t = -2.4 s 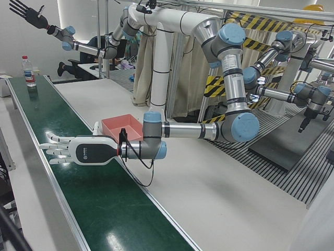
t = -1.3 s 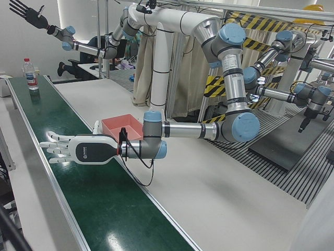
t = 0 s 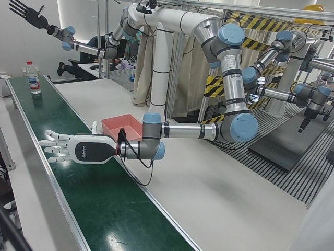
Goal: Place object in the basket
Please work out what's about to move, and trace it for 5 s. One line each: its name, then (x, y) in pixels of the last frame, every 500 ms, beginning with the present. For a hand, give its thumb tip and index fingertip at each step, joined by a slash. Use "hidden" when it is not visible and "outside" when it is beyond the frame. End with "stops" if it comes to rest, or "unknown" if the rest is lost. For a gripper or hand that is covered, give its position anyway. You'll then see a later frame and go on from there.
clear plastic bottle with red cap: (33, 78) (34, 79) (35, 81) (36, 82) (38, 84) (39, 86) (40, 87) (41, 89) (42, 91) (44, 93) (45, 95)

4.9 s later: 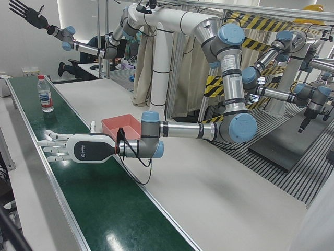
clear plastic bottle with red cap: (45, 95) (46, 97) (48, 98) (49, 101) (51, 103) (53, 105) (54, 108) (56, 110) (58, 112) (59, 115) (61, 118)
right hand (white robot hand): (93, 122)/(45, 132) (94, 123)/(45, 133) (94, 124)/(45, 134) (92, 122)/(43, 132) (87, 118)/(39, 128) (87, 117)/(39, 126) (86, 116)/(39, 125) (85, 114)/(39, 123) (85, 113)/(40, 121) (84, 111)/(40, 119) (81, 110)/(38, 118)

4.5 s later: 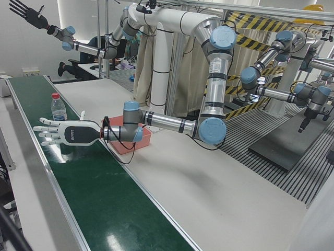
clear plastic bottle with red cap: (59, 115) (61, 118) (63, 121) (65, 119) (66, 113) (70, 106) (86, 92) (97, 88) (107, 91) (115, 105) (122, 119)
right hand (white robot hand): (84, 111)/(40, 119) (81, 110)/(38, 118) (78, 109)/(36, 116) (74, 106)/(38, 112) (69, 101)/(45, 107) (69, 95)/(54, 100) (87, 82)/(72, 86) (99, 78)/(85, 81) (109, 77)/(95, 81) (119, 75)/(99, 79) (129, 73)/(103, 78)

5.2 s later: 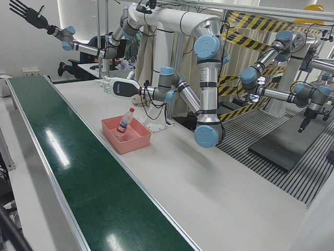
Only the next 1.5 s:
clear plastic bottle with red cap: (125, 123) (126, 129) (128, 134) (128, 136)

